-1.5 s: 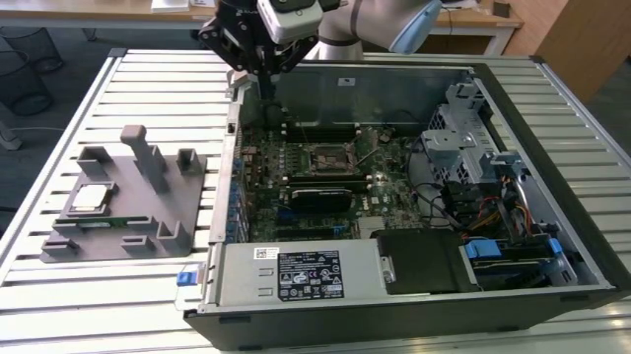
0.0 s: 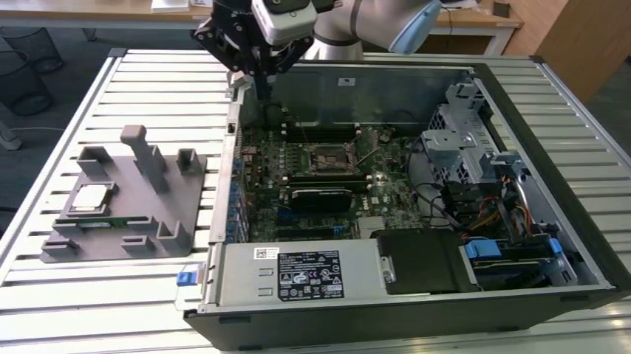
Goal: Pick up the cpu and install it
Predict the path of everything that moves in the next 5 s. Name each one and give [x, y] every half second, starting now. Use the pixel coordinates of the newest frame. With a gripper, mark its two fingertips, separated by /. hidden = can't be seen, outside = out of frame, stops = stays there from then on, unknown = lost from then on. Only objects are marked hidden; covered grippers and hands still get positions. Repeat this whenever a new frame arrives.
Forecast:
gripper: [266, 113]/[265, 113] [264, 114]/[264, 114] [263, 114]/[263, 114] [262, 114]/[262, 114] [261, 114]/[261, 114] [260, 115]/[259, 115] [258, 115]/[258, 115] [257, 115]/[257, 115] [256, 116]/[255, 116] [252, 116]/[251, 116] [246, 116]/[245, 116]

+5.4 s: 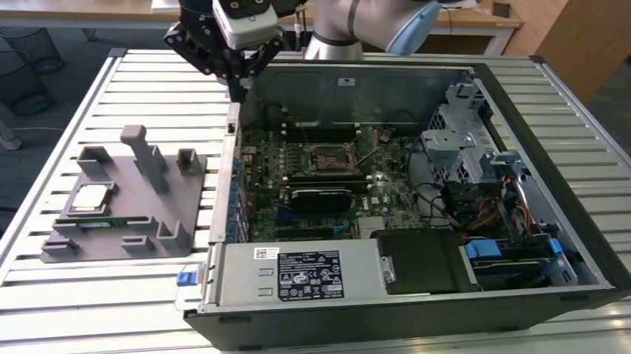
gripper: [241, 117]/[241, 117] [236, 117]/[235, 117] [230, 117]/[230, 117] [225, 118]/[225, 118] [220, 118]/[220, 118] [215, 118]/[215, 118] [210, 119]/[210, 119] [202, 119]/[202, 119] [195, 120]/[194, 120] [185, 122]/[185, 122] [173, 124]/[173, 124]

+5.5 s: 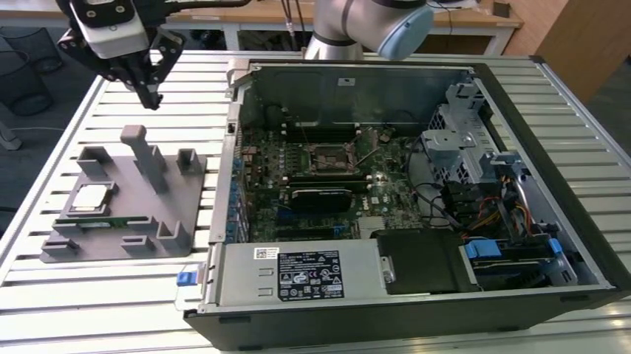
gripper: [158, 125]/[158, 125] [145, 126]/[144, 126] [136, 129]/[136, 129] [125, 134]/[124, 133] [119, 137]/[119, 137] [116, 139]/[115, 139] [101, 141]/[101, 141] [85, 144]/[85, 144] [70, 147]/[69, 147] [68, 147]/[68, 147] [63, 148]/[62, 148]

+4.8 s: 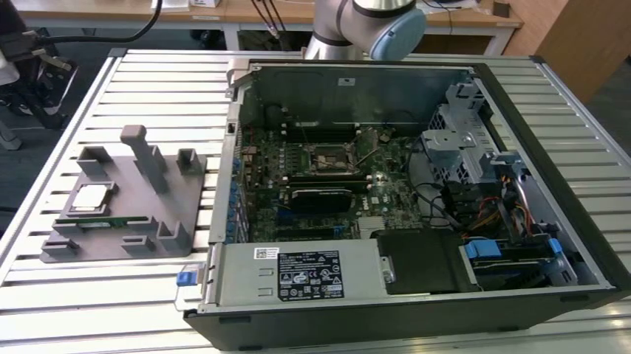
gripper: [66, 148]/[66, 148] [59, 148]/[58, 148] [54, 149]/[54, 149] [52, 149]/[52, 149] [52, 149]/[52, 149] [53, 150]/[52, 150] [53, 151]/[53, 151] [54, 152]/[54, 152] [56, 159]/[55, 159] [59, 164]/[58, 164] [71, 168]/[53, 169]

